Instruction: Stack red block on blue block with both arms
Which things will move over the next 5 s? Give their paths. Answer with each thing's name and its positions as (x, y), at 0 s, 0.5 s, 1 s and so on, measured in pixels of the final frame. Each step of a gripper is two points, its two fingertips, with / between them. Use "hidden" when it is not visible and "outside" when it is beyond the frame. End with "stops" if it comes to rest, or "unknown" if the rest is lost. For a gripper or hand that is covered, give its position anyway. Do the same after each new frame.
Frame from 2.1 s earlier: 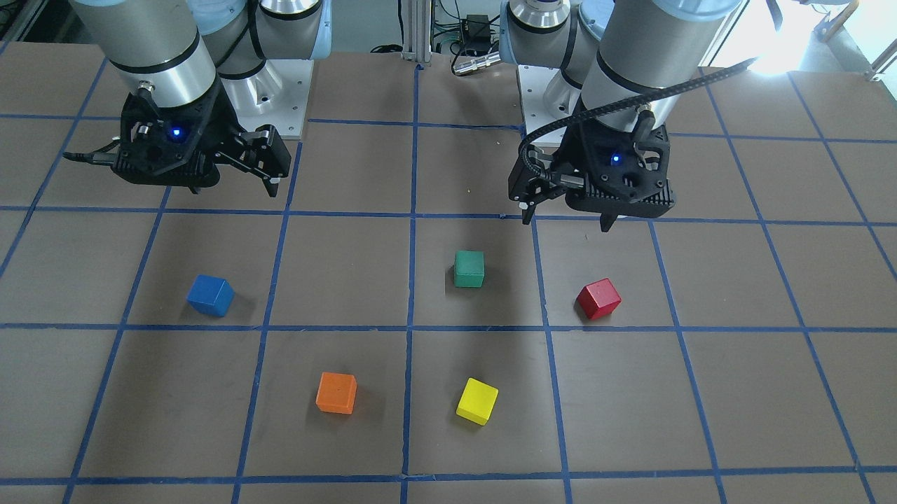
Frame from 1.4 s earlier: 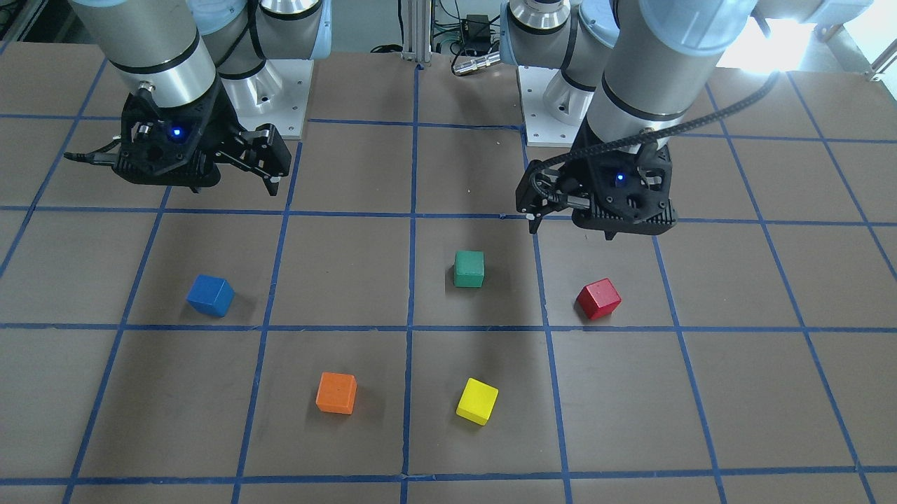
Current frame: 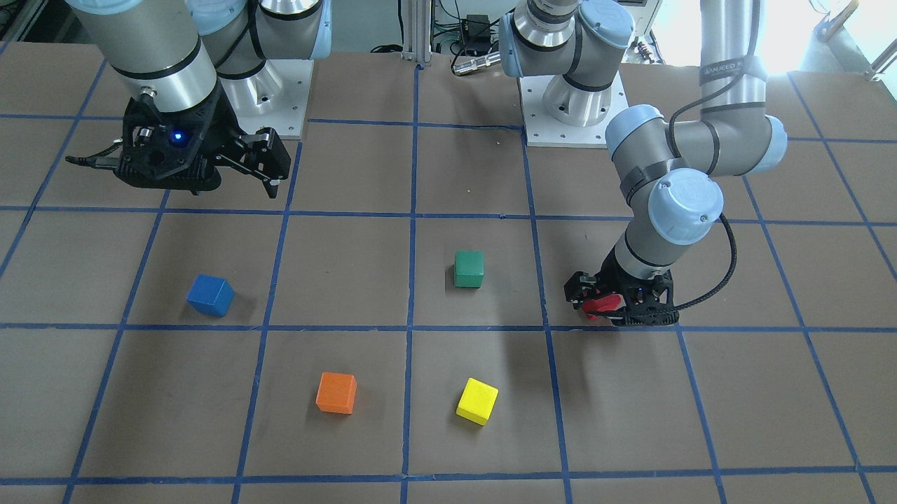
red block: (598, 298) (598, 298) (603, 300) (551, 302) (487, 302) (435, 291) (394, 283) (388, 285) stops
robot's left gripper: (624, 299)/(578, 302) (627, 292)/(584, 297) (614, 288)/(586, 291) (606, 307)/(575, 308) (497, 288)/(464, 285) (425, 268)/(395, 265) (410, 275)/(381, 272) (408, 280)/(375, 276) (439, 270)/(388, 266) (549, 253)/(488, 251) (630, 206)/(565, 203)
robot's right gripper: (271, 192)/(202, 189) (271, 192)/(202, 189) (272, 192)/(203, 189) (272, 191)/(204, 188) (270, 191)/(202, 188) (267, 189)/(198, 187) (266, 189)/(196, 187) (266, 189)/(197, 187) (272, 190)/(204, 187) (306, 200)/(243, 196) (364, 237)/(309, 233)

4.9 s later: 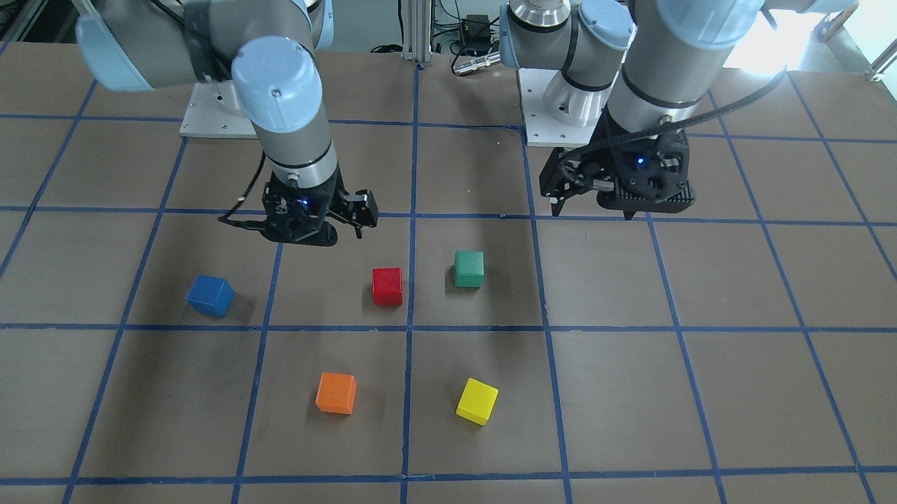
red block: (387, 286) (387, 286) (387, 286) (387, 286) (387, 286) (378, 287) (368, 288) (311, 285) (251, 282) (192, 279) (190, 281)
robot's left gripper: (626, 211)/(561, 208) (639, 177)/(573, 174) (632, 178)/(567, 176) (630, 180)/(566, 178) stops
robot's right gripper: (358, 233)/(303, 228) (388, 258)/(337, 253) (394, 274)/(345, 269) (401, 281)/(353, 276) (409, 279)/(362, 275) (404, 278)/(372, 275) (388, 279)/(358, 277) (289, 270)/(256, 267) (220, 266)/(187, 264) (209, 270)/(177, 268) (210, 272)/(179, 270)

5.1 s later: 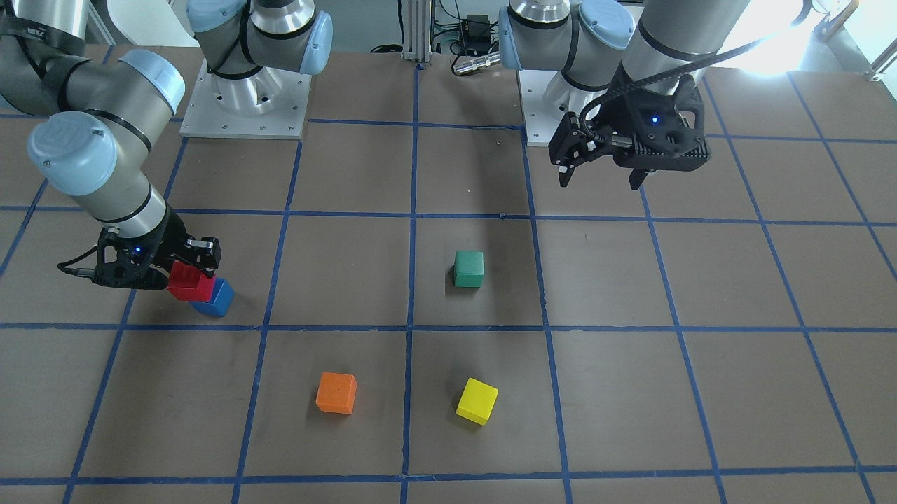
robot's right gripper: (210, 272)/(179, 271) (211, 275)/(180, 272) (210, 276)/(180, 271) (212, 276)/(182, 270) (216, 278)/(187, 271) (214, 284)/(186, 277) (215, 284)/(186, 277) (218, 282)/(189, 275) (218, 282)/(189, 275) (226, 280)/(180, 269) (208, 259)/(154, 247)

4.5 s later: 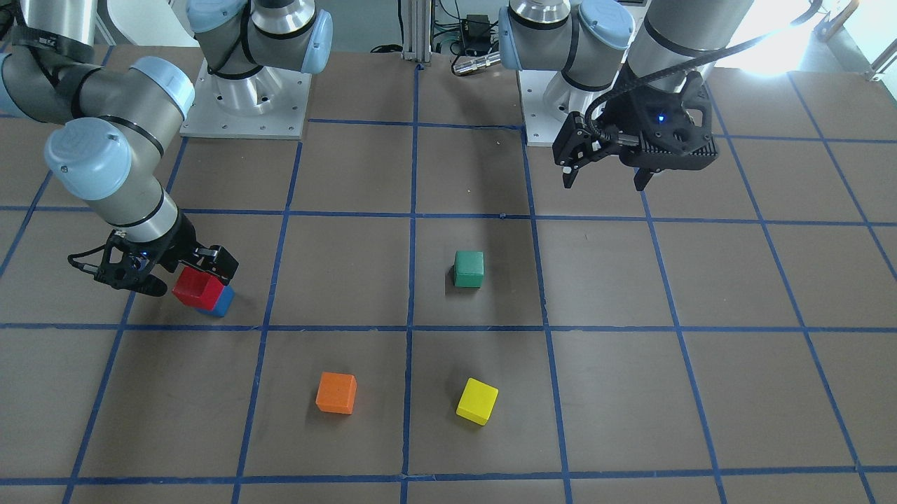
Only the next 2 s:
robot's left gripper: (634, 186)/(569, 184) (635, 187)/(570, 185) (641, 187)/(573, 185) (621, 187)/(552, 182) (618, 187)/(548, 182)
robot's right gripper: (226, 280)/(179, 268) (206, 256)/(152, 243) (217, 199)/(150, 190) (246, 176)/(174, 172) (249, 176)/(178, 171)

